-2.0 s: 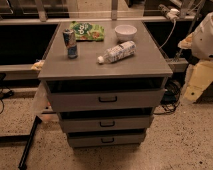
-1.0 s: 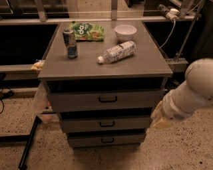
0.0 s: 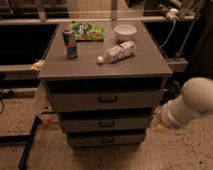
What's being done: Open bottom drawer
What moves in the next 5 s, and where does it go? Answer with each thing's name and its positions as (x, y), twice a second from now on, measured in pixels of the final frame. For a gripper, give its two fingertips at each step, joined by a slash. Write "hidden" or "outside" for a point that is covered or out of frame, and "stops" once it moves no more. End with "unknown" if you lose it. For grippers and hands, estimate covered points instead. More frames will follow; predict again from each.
robot gripper with yellow fingers: (150, 126)/(151, 129) (148, 129)/(149, 132) (145, 133)/(146, 135) (143, 135)/(143, 138) (143, 137)/(143, 140) (139, 140)/(140, 143) (138, 142)/(138, 144) (137, 143)/(138, 145) (136, 143)/(137, 146) (135, 142)/(136, 147) (135, 137)/(134, 151)

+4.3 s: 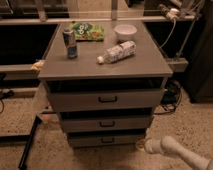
gray drawer with black handle: (106, 139) (106, 139) (106, 139) (106, 139) (106, 139) (106, 139) (106, 139) (106, 139) (106, 140) (106, 142) (106, 143)
robot gripper with yellow fingers: (135, 143)/(136, 146) (135, 139)/(135, 150) (134, 134)/(133, 153) (133, 130)/(131, 155) (130, 130)/(129, 154) (129, 130)/(128, 153) (129, 129)/(127, 152) (128, 129)/(127, 152) (128, 133)/(128, 148) (129, 137)/(128, 144) (129, 140)/(129, 147)

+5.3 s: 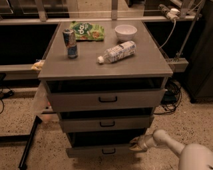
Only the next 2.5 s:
robot gripper with yellow fingers: (130, 142)/(129, 148) (133, 141)/(133, 155) (136, 141)/(137, 161) (139, 141)/(142, 166) (142, 142)/(147, 169) (143, 144)/(149, 169)

